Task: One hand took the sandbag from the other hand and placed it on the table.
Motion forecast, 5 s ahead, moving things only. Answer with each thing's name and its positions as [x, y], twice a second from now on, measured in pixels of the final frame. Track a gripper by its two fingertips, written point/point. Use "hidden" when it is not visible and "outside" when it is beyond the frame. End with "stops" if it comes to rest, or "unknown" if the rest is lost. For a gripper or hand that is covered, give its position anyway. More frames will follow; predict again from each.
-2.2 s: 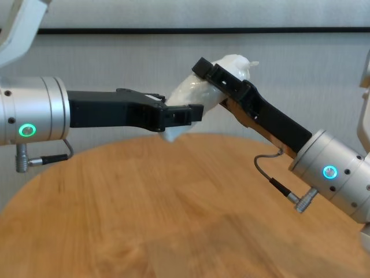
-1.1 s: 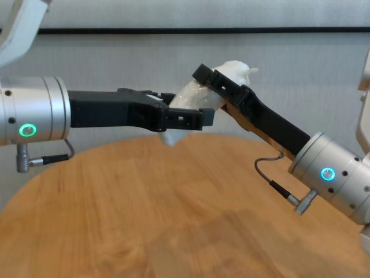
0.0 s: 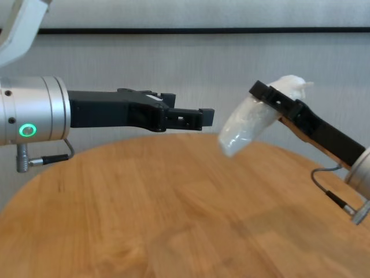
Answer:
white plastic-wrapped sandbag: [262, 113] [289, 120] [311, 126] [332, 144] [344, 154] [348, 162] [343, 171] [328, 185] [325, 186] stops
robot's right gripper: [256, 85]/[264, 98] [284, 91]/[293, 104] [307, 99]/[316, 111] [326, 114]/[336, 125] [339, 125]/[350, 133] [337, 136]/[349, 143] [326, 149]/[340, 154] [312, 161]/[327, 165] [307, 165]/[323, 168] [305, 163]/[327, 168] [304, 163]/[331, 167]

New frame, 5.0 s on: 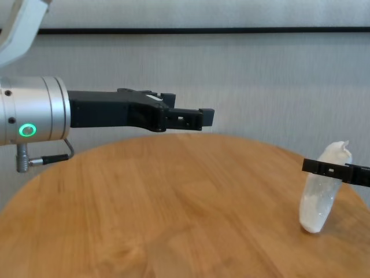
white plastic-wrapped sandbag: [324, 186] [298, 185] [281, 185] [278, 184] stops
robot's left gripper: [178, 89]/[214, 101] [178, 89]/[214, 101] [178, 89]/[214, 101] [178, 89]/[214, 101] [173, 89]/[209, 100] [160, 89]/[198, 99] [149, 87]/[188, 97] [133, 82]/[173, 93] [119, 79]/[158, 90] [119, 79]/[159, 89] [128, 76]/[167, 86]
robot's right gripper: [304, 163]/[331, 167] [301, 149]/[329, 147] [291, 133]/[319, 127] [288, 133]/[316, 126] [272, 125]/[301, 117] [242, 113]/[273, 103] [215, 103]/[249, 93] [187, 100]/[223, 90] [177, 98]/[214, 88] [184, 93]/[222, 84] [190, 92]/[228, 84]

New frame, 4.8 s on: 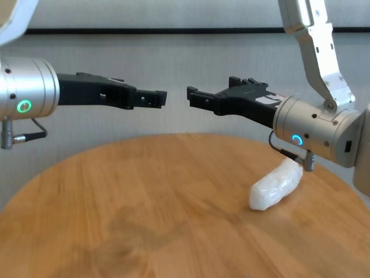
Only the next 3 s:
robot's left gripper: [124, 77]/[164, 87] [133, 74]/[173, 84] [140, 74]/[180, 83] stops
robot's right gripper: [187, 92]/[226, 84] [194, 93]/[232, 85] [200, 94]/[238, 86] stops

